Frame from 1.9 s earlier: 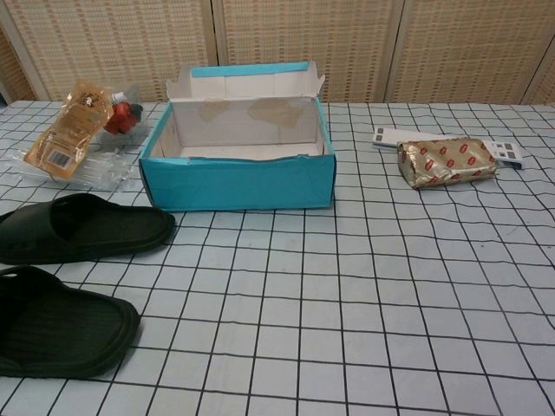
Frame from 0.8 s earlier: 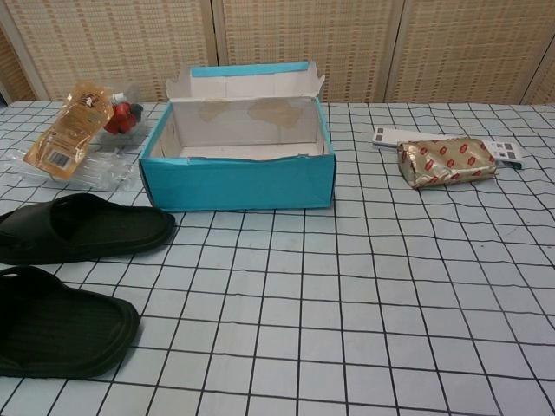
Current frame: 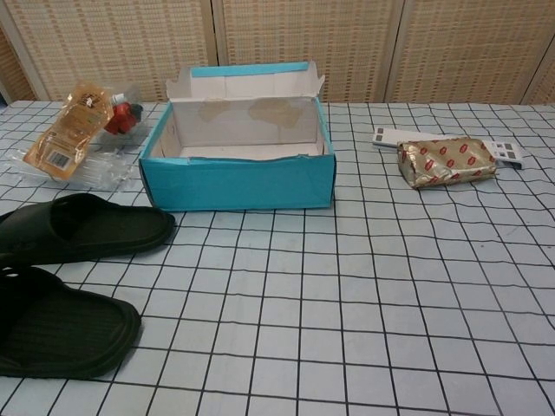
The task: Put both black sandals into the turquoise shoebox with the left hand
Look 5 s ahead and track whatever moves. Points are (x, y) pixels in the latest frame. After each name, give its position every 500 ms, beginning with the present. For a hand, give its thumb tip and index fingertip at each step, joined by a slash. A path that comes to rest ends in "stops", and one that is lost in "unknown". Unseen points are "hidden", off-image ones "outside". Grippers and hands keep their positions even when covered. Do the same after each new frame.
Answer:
black sandal: (42, 326) (41, 326) (41, 323) (40, 309) (50, 220) (128, 86) (196, 28) (237, 47) (246, 95) (243, 133) (230, 148)
turquoise shoebox: (240, 145) (240, 145) (240, 145) (240, 145) (240, 145) (240, 145) (240, 145) (240, 145) (239, 145) (236, 145) (223, 144)
orange spouted pouch: (72, 131) (72, 133) (78, 149) (88, 151) (90, 151) (90, 151) (90, 151) (90, 151) (90, 151) (89, 151) hidden
left robot hand: (0, 334)/(28, 263) (0, 330)/(40, 268) (0, 325)/(39, 272) outside outside (94, 101)/(127, 26) (166, 69)/(193, 5) (208, 77)/(228, 23) (212, 116)/(235, 70) (204, 147)/(233, 110) (193, 161)/(226, 125)

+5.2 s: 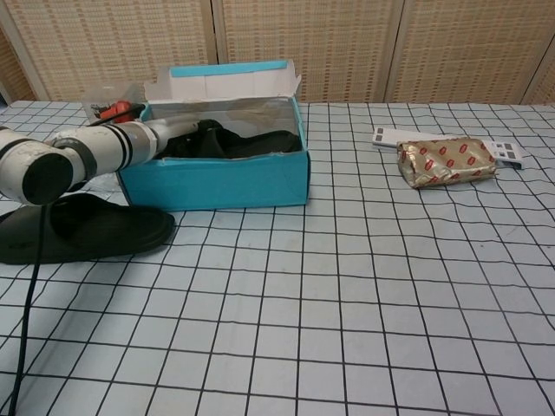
black sandal: (225, 153) (222, 155) (249, 159) (242, 158) (241, 162) (241, 162) (241, 162) (242, 162) (244, 161) (241, 166) (241, 166)
black sandal: (80, 230) (80, 230) (77, 234) (74, 237) (72, 239) (72, 239) (72, 239) (74, 238) (79, 237) (62, 244) (55, 210)
turquoise shoebox: (217, 144) (214, 145) (238, 157) (231, 157) (231, 160) (231, 160) (231, 160) (232, 160) (235, 160) (232, 163) (232, 163)
left robot hand: (188, 165)/(223, 129) (187, 167)/(225, 133) (209, 168)/(249, 130) (196, 168)/(237, 123) (192, 158)/(229, 102) (124, 171)/(164, 102) (24, 244)/(76, 174) (36, 266)/(88, 200) (49, 261)/(99, 200) (35, 260)/(76, 217) (28, 225)/(77, 180)

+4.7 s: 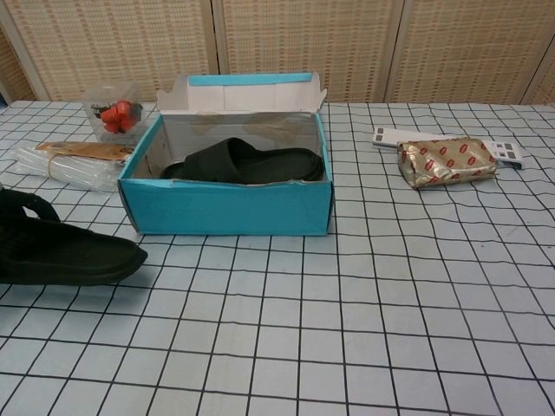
black sandal: (241, 166) (241, 166) (241, 166) (241, 166) (240, 166) (235, 166) (225, 173) (218, 178) (208, 178) (217, 177) (221, 172)
black sandal: (47, 252) (61, 181) (147, 49) (216, 64) (240, 114) (231, 151) (215, 168) (203, 182) (192, 199) (204, 199) (209, 192)
turquoise shoebox: (232, 163) (232, 163) (232, 163) (232, 163) (230, 162) (225, 162) (214, 171) (207, 176) (196, 176) (203, 176) (208, 172)
left robot hand: (17, 264)/(60, 224) (35, 198)/(88, 150) (117, 69)/(143, 13) (190, 81)/(214, 40) (217, 125)/(243, 95) (212, 159)/(239, 134) (195, 172)/(226, 150) (178, 187)/(215, 165) (170, 207)/(204, 185) (181, 204)/(216, 176) (170, 169)/(209, 130)

